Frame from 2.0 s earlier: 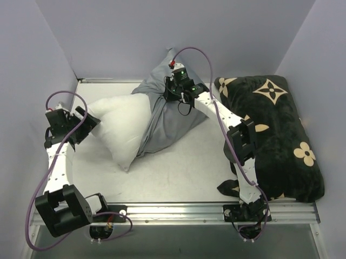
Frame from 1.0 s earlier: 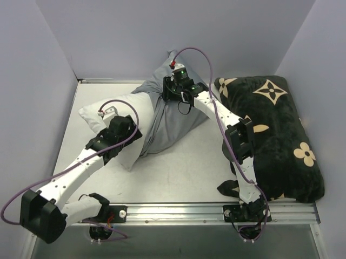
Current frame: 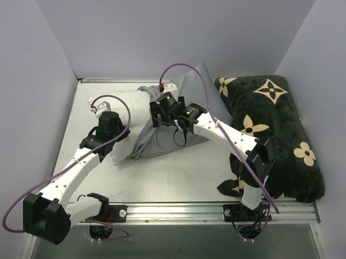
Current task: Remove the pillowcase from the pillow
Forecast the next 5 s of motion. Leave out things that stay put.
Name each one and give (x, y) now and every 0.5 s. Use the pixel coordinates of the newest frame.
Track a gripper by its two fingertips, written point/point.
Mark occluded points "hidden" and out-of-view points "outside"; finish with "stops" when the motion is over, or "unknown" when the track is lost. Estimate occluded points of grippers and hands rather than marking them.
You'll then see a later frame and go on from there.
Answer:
white pillow: (160, 116) (160, 116) (154, 117) (145, 121) (143, 124) (143, 125) (142, 126) (139, 130) (138, 131) (136, 135) (133, 137)
grey pillowcase: (182, 115) (182, 113) (176, 106) (168, 103) (169, 107) (171, 111) (171, 113) (170, 116) (169, 117) (170, 119) (175, 124)
robot's left gripper: (127, 129)/(127, 129) (126, 130)/(126, 130) (116, 127)/(116, 127) (104, 129)/(104, 129) (105, 134)/(105, 134) (91, 113)/(105, 104) (118, 119)/(136, 113) (135, 129)/(135, 129) (134, 131)/(134, 131) (134, 132)/(134, 132) (127, 134)/(127, 134)
robot's right gripper: (155, 122)/(174, 118) (142, 145)/(155, 141) (165, 138)/(167, 137) (184, 121)/(186, 121) (189, 120)/(191, 120) (172, 140)/(187, 137) (167, 92)/(186, 89) (146, 109)/(163, 101) (140, 104)/(158, 97) (138, 108)/(151, 103) (162, 96)/(164, 95)

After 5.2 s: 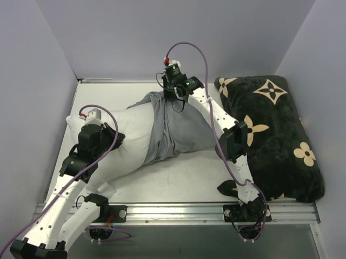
white pillow: (132, 138) (130, 139) (130, 138) (130, 138) (128, 140) (131, 146) (155, 144) (155, 143) (155, 141) (151, 139) (143, 136)
grey pillowcase: (178, 126) (175, 131) (167, 135) (167, 134) (165, 135) (166, 143) (182, 136) (185, 136) (183, 134) (178, 130) (168, 123)
robot's left gripper: (123, 135)/(123, 135) (115, 134)/(115, 134) (114, 131)/(114, 131) (114, 130)/(114, 130) (114, 130)/(114, 130) (107, 116)/(117, 111) (101, 109)/(114, 104) (120, 136)/(135, 129) (127, 128)/(127, 128) (122, 127)/(122, 127) (98, 127)/(98, 127)
robot's right gripper: (166, 95)/(168, 95) (173, 94)/(180, 95) (168, 112)/(188, 107) (155, 166)/(172, 158) (154, 162)/(156, 161) (143, 116)/(146, 115) (170, 111)/(172, 111) (162, 101)/(175, 104) (170, 113)/(188, 111) (188, 113)/(190, 113) (220, 99)/(222, 100)

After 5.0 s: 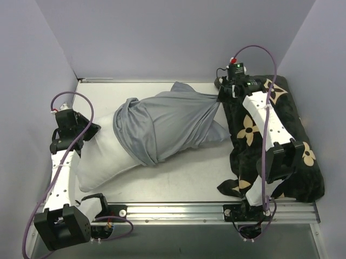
white pillow: (143, 136) (141, 137) (136, 139) (137, 138) (141, 137) (140, 136) (136, 134) (139, 132) (144, 128) (140, 127) (133, 125)
grey pillowcase: (168, 123) (169, 128) (160, 132) (163, 132) (175, 130) (172, 130) (167, 129) (175, 124) (189, 118) (186, 120) (180, 122)
robot's left gripper: (98, 127)/(98, 127) (97, 128)/(97, 128) (93, 127)/(93, 127) (93, 126)/(93, 126) (100, 124)/(100, 124) (91, 120)/(91, 120) (94, 120)/(94, 120) (95, 120)/(95, 120) (103, 120)/(103, 120) (95, 101)/(109, 96) (122, 127)/(139, 122)
robot's right gripper: (219, 100)/(221, 101) (215, 102)/(219, 102) (195, 135)/(212, 135) (213, 131)/(214, 132) (244, 119)/(246, 121) (205, 120)/(222, 121) (165, 121)/(179, 117) (183, 116)/(185, 116) (221, 108)/(223, 109) (183, 134)/(185, 134) (187, 127)/(189, 127)

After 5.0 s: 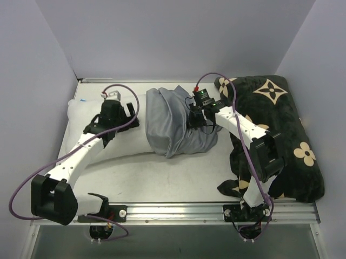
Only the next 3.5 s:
white pillow: (133, 125) (131, 120) (118, 125) (114, 129) (120, 130) stops
grey pillowcase: (180, 122) (178, 116) (202, 117) (213, 122) (209, 123) stops
robot's left gripper: (121, 125)/(138, 120) (118, 115)/(118, 115) (105, 115)/(105, 115) (97, 117)/(97, 117) (118, 124)/(118, 124) (118, 117)/(136, 114) (122, 124)/(140, 124) (121, 129)/(139, 129)
robot's right gripper: (187, 127)/(189, 127) (203, 116)/(205, 116) (231, 106)/(233, 107) (233, 97)/(235, 98) (208, 104)/(217, 106) (207, 99)/(229, 102) (209, 128)/(229, 131) (211, 131)/(231, 134)

